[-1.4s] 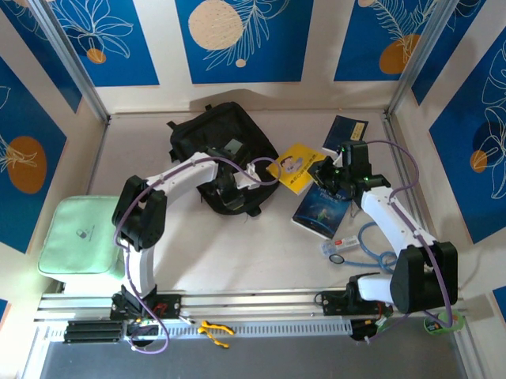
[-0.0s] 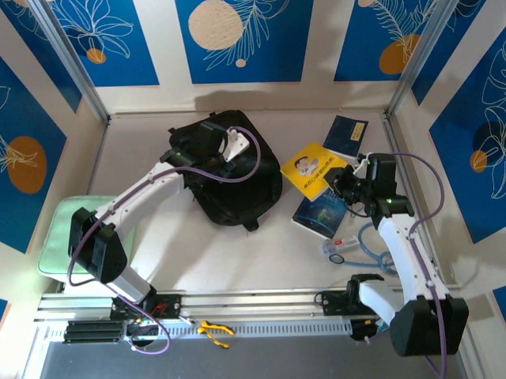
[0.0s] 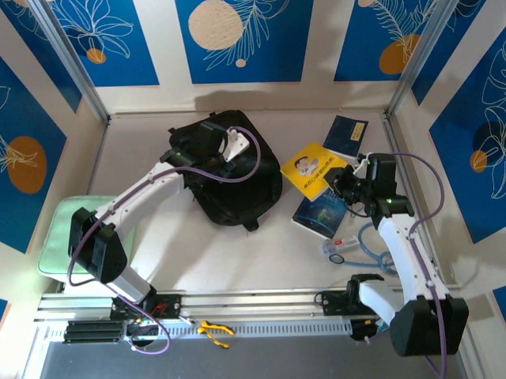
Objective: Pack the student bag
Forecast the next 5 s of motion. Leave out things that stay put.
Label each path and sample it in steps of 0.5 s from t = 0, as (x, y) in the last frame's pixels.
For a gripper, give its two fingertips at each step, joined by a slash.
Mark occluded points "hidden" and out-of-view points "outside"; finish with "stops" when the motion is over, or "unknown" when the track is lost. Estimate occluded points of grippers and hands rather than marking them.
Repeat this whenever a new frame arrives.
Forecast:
black backpack: (229, 167) (233, 166) (238, 165) (241, 165) (241, 165) (235, 162) (226, 169) (221, 171) stops
yellow book: (314, 171) (300, 170) (287, 169) (272, 167) (252, 162) (239, 168) (229, 173) hidden hidden hidden hidden
blue Little Prince book: (323, 209) (323, 209) (323, 209) (323, 209) (323, 209) (323, 209) (323, 209) (322, 209) (317, 207) (305, 203) (305, 203)
robot's left gripper: (231, 159)/(231, 160) (229, 150)/(229, 150) (235, 152)/(236, 152) (241, 148)/(242, 148) (244, 154)/(244, 154) (233, 153)/(233, 154) (204, 159)/(204, 159) (191, 162)/(213, 171) (210, 164)/(231, 165) (258, 173)/(278, 178) (285, 192)/(302, 200)
robot's right gripper: (323, 177)/(324, 179) (334, 180)/(336, 182) (310, 179)/(311, 181) (283, 171)/(284, 173) (261, 165)/(262, 167) (249, 163)/(258, 176) (277, 157)/(291, 170) (317, 183)/(331, 198) (305, 190)/(319, 203) (311, 183)/(324, 196) (326, 203)/(333, 211)

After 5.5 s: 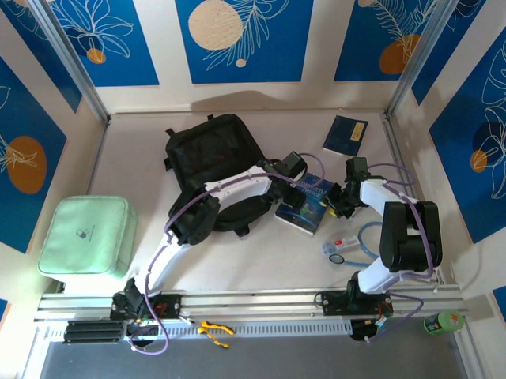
blue Little Prince book: (304, 203) (304, 204) (304, 202) (305, 202) (308, 197) (313, 183) (309, 189) (305, 196) stops
robot's left gripper: (283, 196)/(297, 204) (284, 199)/(296, 207) (284, 200)/(295, 207) (284, 200)/(295, 207) (286, 193)/(301, 204) (260, 157)/(280, 161) (254, 170)/(270, 163) (249, 177)/(266, 171) (283, 190)/(300, 192) (282, 201)/(292, 203) (281, 202)/(288, 204)
robot's right gripper: (323, 206)/(329, 212) (320, 208)/(325, 213) (320, 204)/(323, 207) (320, 203)/(321, 204) (326, 196)/(327, 197) (327, 176)/(327, 177) (301, 159)/(301, 159) (296, 172)/(307, 179) (313, 193)/(328, 200) (312, 196)/(323, 202) (311, 198)/(320, 201)

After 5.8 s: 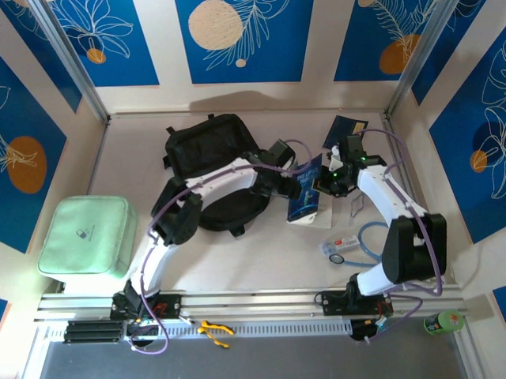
blue Little Prince book: (307, 190) (297, 165) (277, 161) (269, 156) (241, 134) (226, 123) (226, 129) (254, 146) (290, 157) (299, 161) (299, 163)
robot's left gripper: (281, 192)/(295, 195) (250, 160)/(269, 157) (262, 162)/(270, 157) (253, 154)/(254, 153) (222, 131)/(223, 130) (214, 127)/(214, 125) (209, 135)/(210, 129) (196, 173)/(215, 162) (214, 189)/(233, 205) (223, 208)/(231, 222) (221, 210)/(226, 223)
robot's right gripper: (315, 189)/(316, 190) (306, 167)/(306, 167) (291, 163)/(291, 163) (291, 161)/(299, 170) (260, 157)/(267, 174) (240, 138)/(243, 158) (239, 141)/(239, 144) (272, 153)/(273, 155) (303, 167)/(304, 169) (307, 170)/(308, 172) (307, 172)/(309, 174)

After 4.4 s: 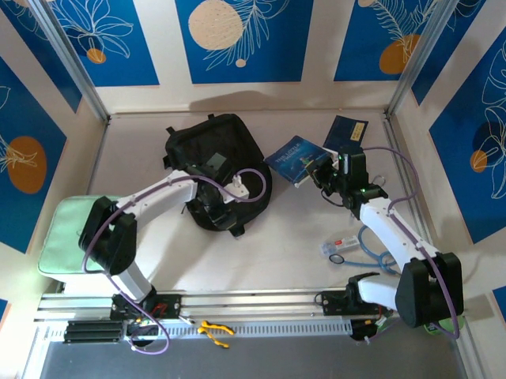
black backpack: (219, 171) (219, 171) (218, 170) (221, 170) (232, 167) (236, 166) (236, 166) (236, 166) (236, 166) (233, 165) (223, 163)
yellow book: hidden hidden hidden (226, 174) (235, 172) (238, 171) (238, 171) hidden hidden hidden hidden
blue Little Prince book: (299, 160) (299, 162) (306, 163) (327, 170) (306, 172) (272, 176) (242, 167) hidden hidden hidden hidden
robot's left gripper: (221, 208)/(229, 223) (222, 211)/(227, 224) (221, 206)/(222, 209) (223, 173)/(223, 173) (234, 151)/(235, 152) (245, 155)/(246, 156) (246, 158)/(247, 158) (244, 160)/(244, 160) (236, 165)/(258, 178) (228, 182)/(248, 180) (203, 176)/(225, 172)
robot's right gripper: (307, 169)/(308, 171) (307, 172)/(309, 174) (312, 173)/(313, 174) (339, 179)/(340, 181) (317, 180)/(317, 182) (286, 186)/(287, 188) (256, 176)/(257, 178) (255, 181)/(262, 190) (316, 161)/(326, 176) (320, 140)/(330, 154) (321, 133)/(331, 146)

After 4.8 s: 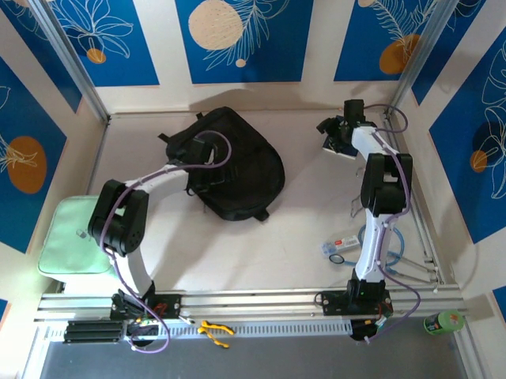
navy book with yellow label: (345, 137) (345, 137) (342, 140) (342, 141) (332, 154) (303, 193) (300, 200) stops
robot's left gripper: (211, 178)/(232, 173) (201, 171)/(225, 167) (201, 171)/(226, 167) (202, 173)/(226, 169) (207, 174)/(231, 171) (234, 174)/(257, 173) (270, 191)/(287, 193) (278, 203)/(293, 206) (280, 207)/(290, 210) stops
robot's right gripper: (320, 133)/(330, 145) (322, 137)/(331, 149) (319, 142)/(329, 154) (327, 137)/(338, 147) (316, 152)/(327, 162) (285, 197)/(298, 207) (307, 190)/(318, 195) (309, 199)/(319, 203) (307, 201)/(317, 205) (307, 195)/(312, 198) (313, 198)/(313, 198)

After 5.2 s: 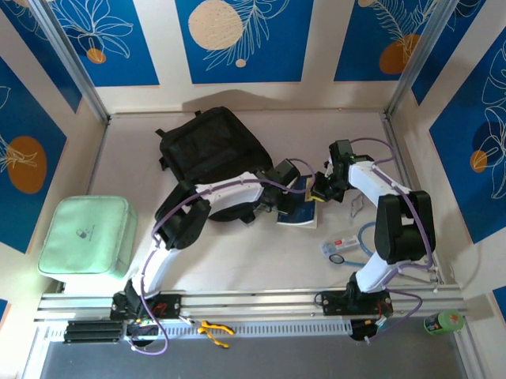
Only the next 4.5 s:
navy book with yellow label: (297, 201) (294, 175) (281, 165) (275, 164) (257, 158) (243, 139) (238, 130) (245, 136) (272, 148) (294, 158)
robot's left gripper: (279, 207)/(290, 211) (255, 164)/(277, 166) (249, 170)/(265, 164) (260, 162)/(265, 159) (249, 157)/(250, 156) (232, 137)/(233, 136) (230, 132)/(230, 131) (225, 139)/(228, 131) (209, 173)/(232, 168) (229, 191)/(245, 205)
robot's right gripper: (314, 199)/(314, 199) (318, 175)/(318, 175) (298, 162)/(298, 162) (294, 164)/(294, 165) (290, 166)/(298, 178) (267, 155)/(274, 175) (253, 142)/(254, 161) (256, 143)/(256, 145) (291, 152)/(291, 153) (308, 165)/(309, 166)

